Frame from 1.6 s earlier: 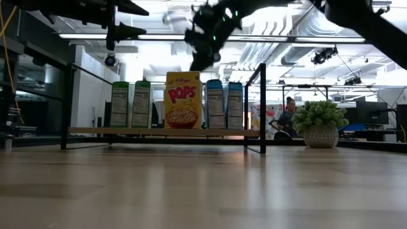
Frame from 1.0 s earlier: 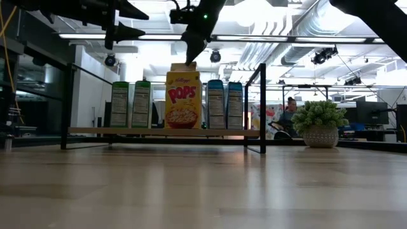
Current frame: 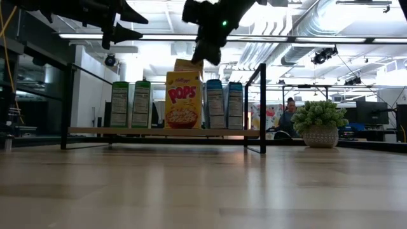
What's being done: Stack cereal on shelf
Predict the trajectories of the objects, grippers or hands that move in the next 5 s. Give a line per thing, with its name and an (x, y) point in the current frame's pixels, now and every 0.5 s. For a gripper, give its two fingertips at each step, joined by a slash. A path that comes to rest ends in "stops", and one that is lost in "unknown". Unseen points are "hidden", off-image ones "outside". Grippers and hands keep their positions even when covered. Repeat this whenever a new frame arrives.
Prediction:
yellow Pops cereal box: (186, 87) (186, 96) (189, 103) (190, 104) (190, 104) (190, 104) (190, 104) (190, 104) (187, 104) (185, 104) (183, 104)
wood and black metal shelf: (164, 118) (164, 118) (164, 118) (164, 118) (164, 118) (164, 118) (164, 118) (164, 118) (161, 118) (157, 118) (156, 118)
yellow Pops cereal box: (183, 100) (183, 100) (183, 100) (183, 100) (183, 100) (183, 100) (183, 100) (183, 100) (179, 100) (176, 100) (174, 100)
robot's left gripper: (143, 36)/(148, 24) (143, 36)/(148, 24) (143, 35)/(148, 24) (143, 35)/(148, 24) (143, 35)/(148, 25) (146, 31)/(149, 17) (149, 7)/outside (134, 11)/(134, 11) (111, 33)/(111, 33) (93, 23)/(93, 23) (108, 64)/(108, 64)
robot's right gripper: (192, 61)/(192, 61) (190, 72)/(190, 72) (187, 75)/(188, 72) (186, 76)/(188, 69) (186, 72)/(187, 67) (209, 48)/(211, 50) (227, 42)/(227, 45) (225, 33)/(225, 33) (225, 34)/(225, 34) (226, 36)/(226, 36) (235, 49)/(235, 49)

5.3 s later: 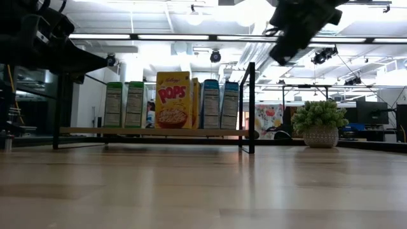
robot's left gripper: (108, 64)/(108, 64) (108, 65)/(108, 65) (108, 65)/(108, 65) (108, 65)/(108, 65) (106, 59)/(106, 59) (102, 49)/(101, 49) stops
robot's right gripper: (270, 57)/(270, 57) (289, 50)/(289, 50) (302, 67)/(302, 67) (306, 72)/(306, 72) (319, 88)/(319, 88) (328, 29)/(328, 29) (328, 39)/(328, 39) stops

